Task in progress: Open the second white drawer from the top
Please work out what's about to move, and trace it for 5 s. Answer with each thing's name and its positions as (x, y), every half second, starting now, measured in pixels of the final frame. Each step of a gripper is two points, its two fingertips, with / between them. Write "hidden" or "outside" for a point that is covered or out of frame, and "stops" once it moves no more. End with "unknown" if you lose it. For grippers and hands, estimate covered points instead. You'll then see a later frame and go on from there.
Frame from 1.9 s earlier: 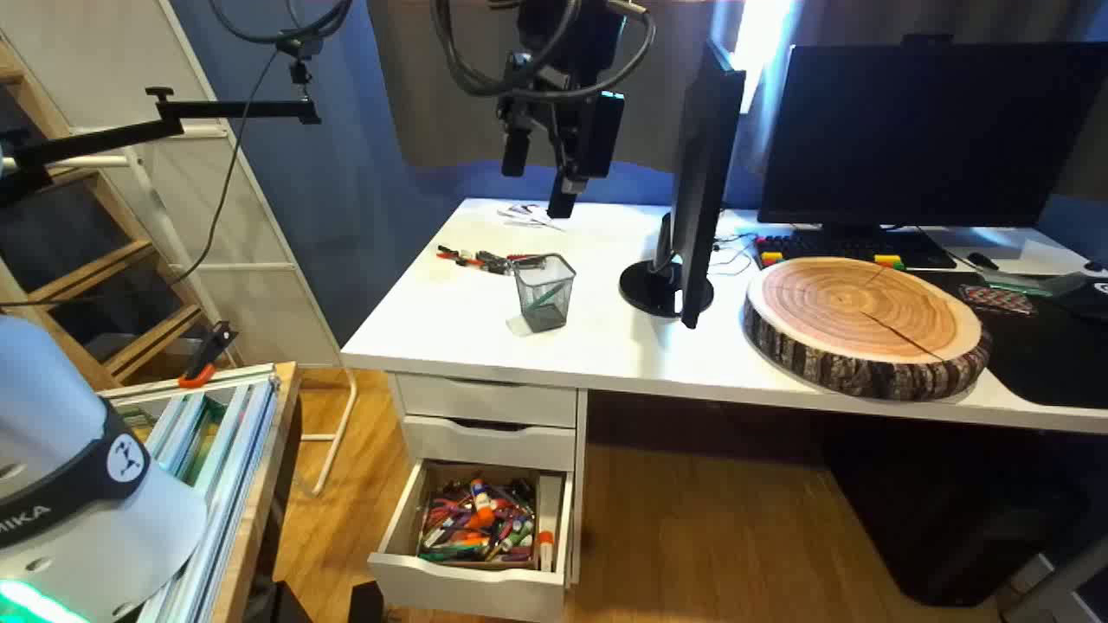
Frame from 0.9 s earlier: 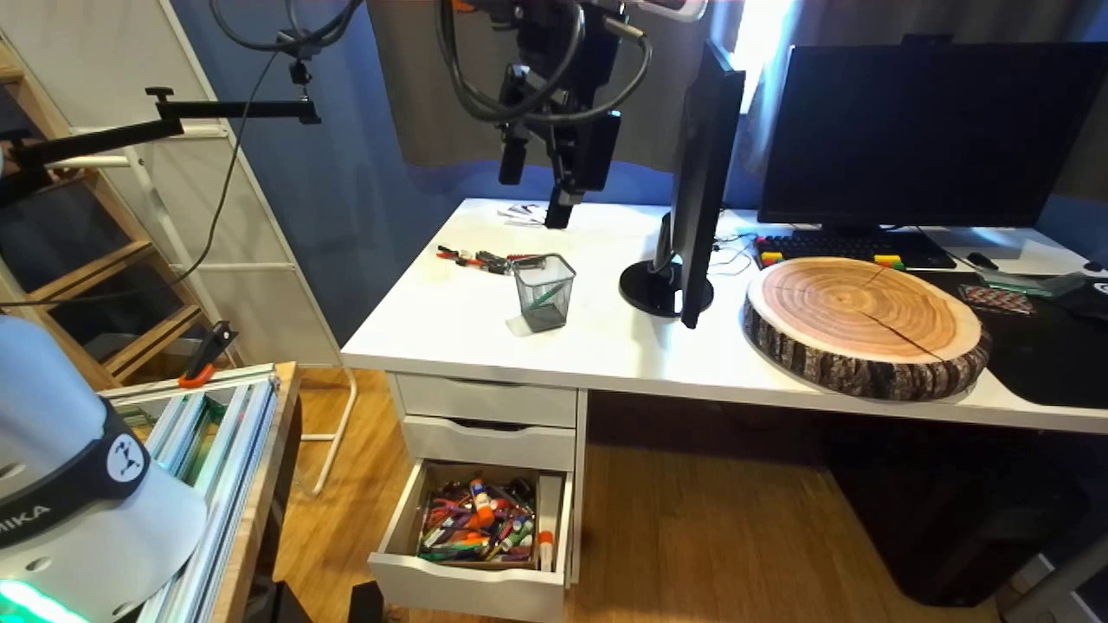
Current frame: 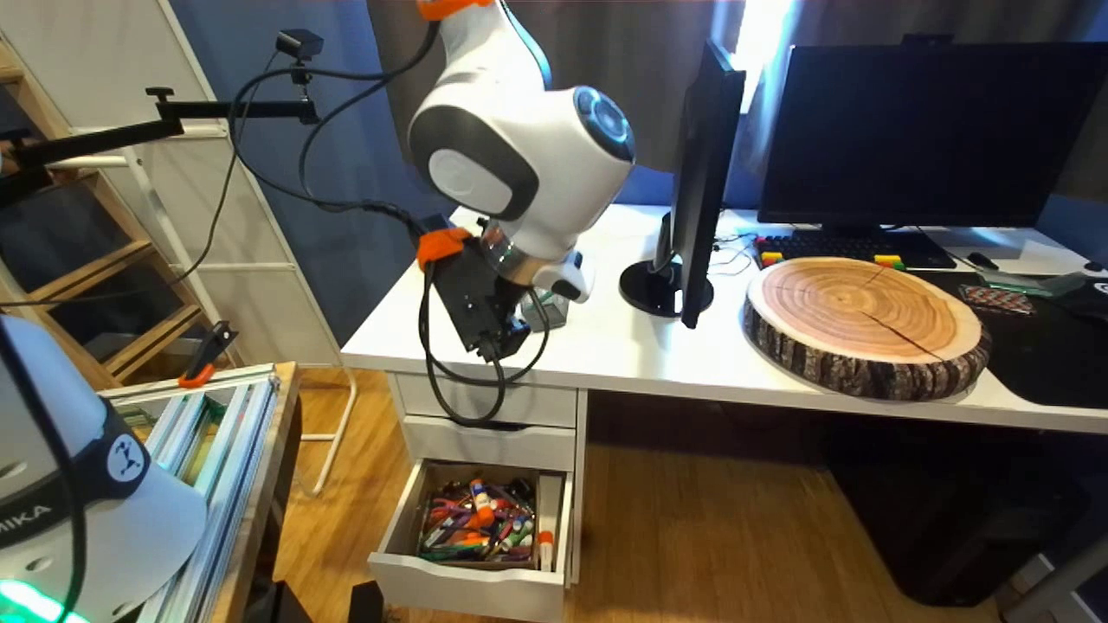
black robot gripper: (490, 298)/(519, 337) (485, 336)/(502, 377) (485, 336)/(502, 377) (488, 356)/(499, 403) (491, 376)/(496, 429) (493, 382)/(496, 437) (494, 386)/(496, 441) (495, 391)/(497, 446) (495, 396)/(497, 452) (495, 400)/(496, 455) (495, 407)/(495, 460)

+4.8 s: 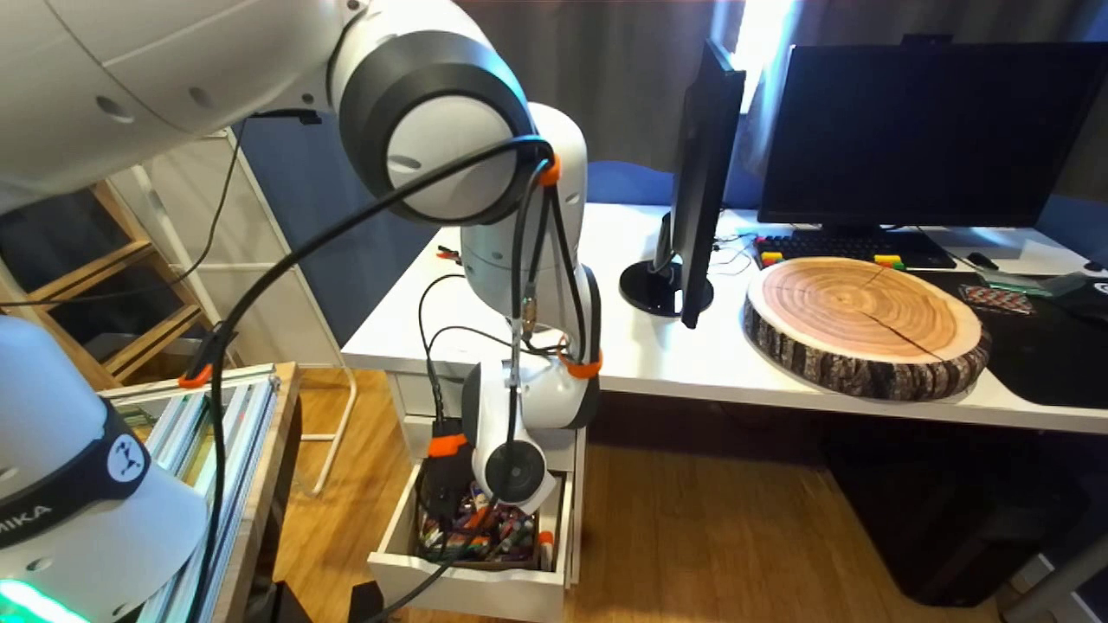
white drawer with calculator and tape: (488, 443) (488, 443) (488, 443) (488, 443) (488, 444) (488, 448) (483, 462) (478, 476) stops
black robot gripper: (495, 403)/(495, 459) (494, 413)/(494, 462) (493, 419)/(492, 460) (492, 425)/(490, 457) (491, 429)/(489, 453) (489, 436)/(487, 455) (482, 464)/(480, 483) (472, 490)/(470, 512) (462, 476)/(462, 506) (450, 448)/(453, 481) (438, 421)/(443, 456)

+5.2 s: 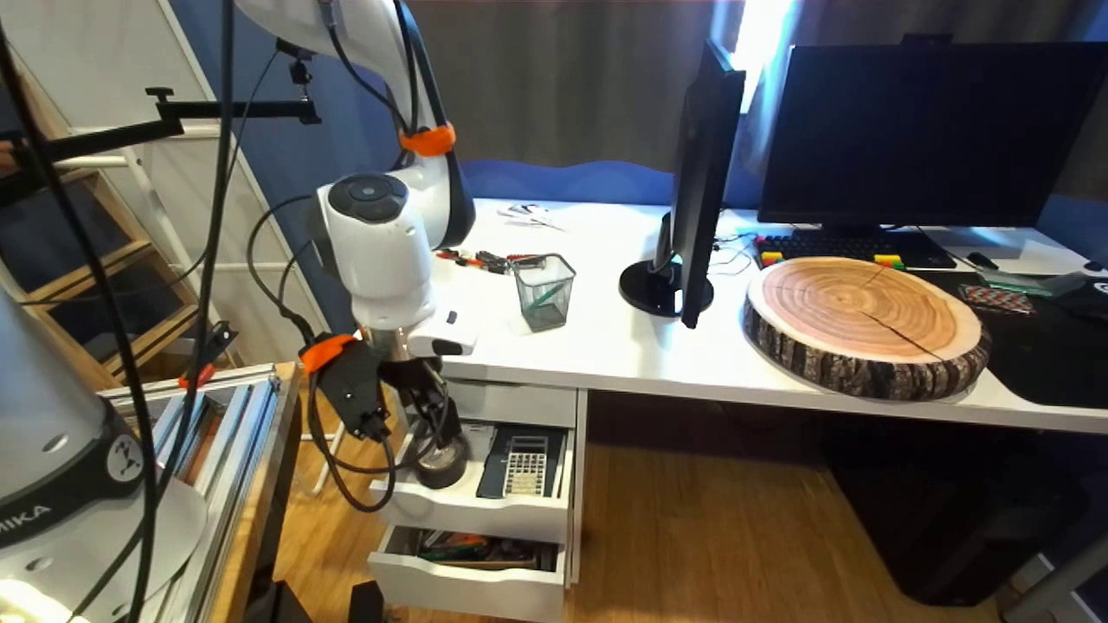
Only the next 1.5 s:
black robot gripper: (433, 410)/(440, 447) (427, 392)/(431, 430) (420, 374)/(422, 413) (415, 360)/(415, 400)

